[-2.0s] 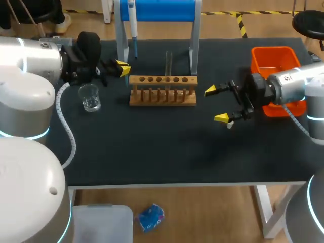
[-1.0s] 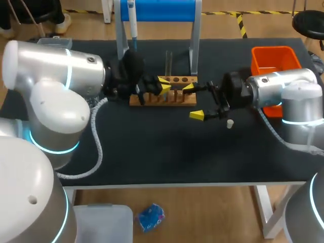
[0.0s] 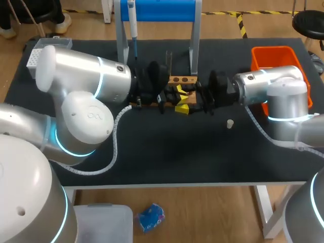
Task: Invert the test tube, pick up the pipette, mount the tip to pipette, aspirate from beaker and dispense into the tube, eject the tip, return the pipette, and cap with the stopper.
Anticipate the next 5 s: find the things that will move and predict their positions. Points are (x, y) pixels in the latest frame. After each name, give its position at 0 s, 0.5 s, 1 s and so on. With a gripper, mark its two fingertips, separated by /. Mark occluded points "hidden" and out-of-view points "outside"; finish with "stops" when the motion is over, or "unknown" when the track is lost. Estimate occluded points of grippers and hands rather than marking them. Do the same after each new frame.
translucent blue pipette tip: (181, 104) (181, 105) (181, 105) (187, 107) (202, 112) (210, 114) stops
robot's left gripper: (186, 96)/(187, 98) (185, 96)/(186, 97) (184, 95)/(185, 97) (169, 69)/(179, 85) (148, 45)/(164, 64) (142, 39)/(160, 56) (134, 33)/(154, 47) (125, 27)/(147, 37) (123, 21)/(147, 27) (126, 20)/(149, 25) (123, 21)/(147, 24)
robot's right gripper: (173, 109)/(168, 94) (172, 106)/(170, 99) (172, 104)/(171, 103) (177, 107)/(177, 105) (194, 111)/(193, 110) (204, 116)/(204, 114) stops

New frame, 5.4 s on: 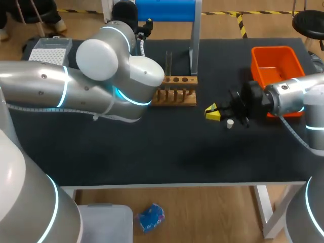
white and blue pipette: (133, 24) hidden hidden hidden hidden hidden hidden hidden hidden hidden (140, 28)
robot's left gripper: (124, 18)/(147, 20) (128, 18)/(142, 19) (128, 17)/(139, 18) (127, 15)/(137, 15) (126, 13)/(136, 14) (128, 13)/(135, 13) (127, 8)/(133, 8) outside outside (130, 3)/(138, 5) (140, 19)/(146, 22)

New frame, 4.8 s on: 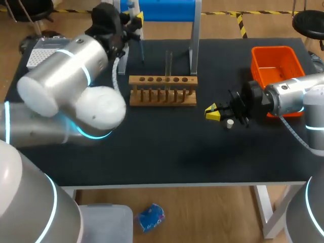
white and blue pipette: (137, 24) (146, 33) (158, 43) (164, 46) (170, 49) (182, 51) (194, 53) stops
translucent blue pipette tip: (211, 114) (211, 114) (211, 114) (211, 114) (211, 114) (211, 114) (211, 114) (204, 112) (196, 109) (194, 107) (192, 106)
robot's left gripper: (135, 12)/(141, 14) (147, 22)/(152, 26) (161, 33)/(166, 37) (164, 36)/(169, 41) (178, 43)/(183, 48) (194, 45)/(198, 51) (201, 43)/(205, 49) stops
robot's right gripper: (204, 116)/(204, 114) (204, 116)/(204, 114) (204, 116)/(204, 114) (204, 116)/(204, 114) (204, 116)/(204, 114) (204, 116)/(204, 114) (204, 116)/(204, 114) (202, 114)/(202, 113) (186, 110)/(186, 108) (182, 107)/(181, 105) (182, 106)/(182, 104)

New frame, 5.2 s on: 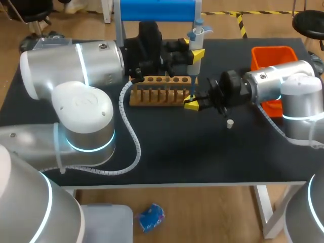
white and blue pipette: (195, 54) (195, 53) (195, 52) (195, 51) (195, 49) (186, 47) (177, 45) (171, 49) (159, 45) (136, 40) (112, 42)
translucent blue pipette tip: (191, 105) (190, 103) (189, 101) (189, 100) (189, 98) (181, 97) (173, 96) (167, 98) (158, 95) (138, 90) (117, 89)
robot's left gripper: (200, 44)/(204, 50) (200, 44)/(204, 49) (200, 43)/(204, 48) (200, 42)/(204, 48) (200, 41)/(204, 46) (200, 43)/(203, 49) (186, 34)/(191, 40) (173, 38)/(178, 44) (167, 34)/(172, 39) (132, 27)/(136, 32) (106, 32)/(109, 38)
robot's right gripper: (183, 106)/(182, 104) (182, 104)/(182, 102) (181, 102)/(180, 100) (181, 100)/(181, 99) (181, 99)/(180, 97) (183, 100)/(180, 94) (195, 117)/(185, 98) (200, 120)/(190, 100) (196, 119)/(187, 98) (169, 122)/(164, 101) (153, 124)/(149, 104)

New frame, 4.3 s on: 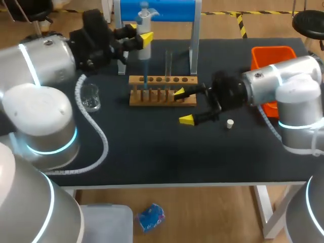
white and blue pipette: (145, 39) (122, 41) (98, 43) (86, 41) (80, 43) (76, 44) (75, 45) (78, 50) (81, 57) (83, 63) (84, 66)
translucent blue pipette tip: (146, 90) (126, 90) (105, 89) (95, 85) (90, 85) (86, 84) (85, 85) (87, 88) (90, 94) (91, 98) (91, 101)
robot's left gripper: (147, 28)/(152, 33) (112, 31)/(116, 36) (99, 34)/(103, 39) (86, 30)/(90, 36) (82, 33)/(85, 39) (79, 35)/(81, 41) (76, 36)/(79, 42) (80, 40)/(82, 46) (83, 49)/(86, 55) (84, 55)/(87, 60) (85, 58)/(88, 63)
robot's right gripper: (179, 120)/(172, 99) (155, 124)/(151, 104) (152, 124)/(149, 104) (142, 125)/(142, 104) (129, 131)/(132, 110) (117, 130)/(122, 110) (108, 126)/(116, 108) (104, 127)/(113, 108) stops

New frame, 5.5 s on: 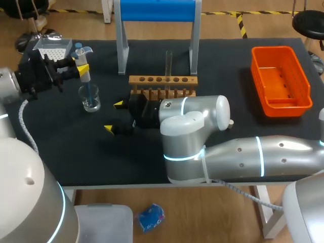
robot's right gripper: (104, 127)/(113, 108) (104, 127)/(113, 108) (104, 127)/(113, 108) (102, 128)/(109, 107) (108, 114)/(112, 90) (115, 92)/(118, 68) (114, 71)/(113, 51) (100, 51)/(100, 50) (100, 50)/(100, 50) (85, 37)/(85, 37) (71, 38)/(71, 38)

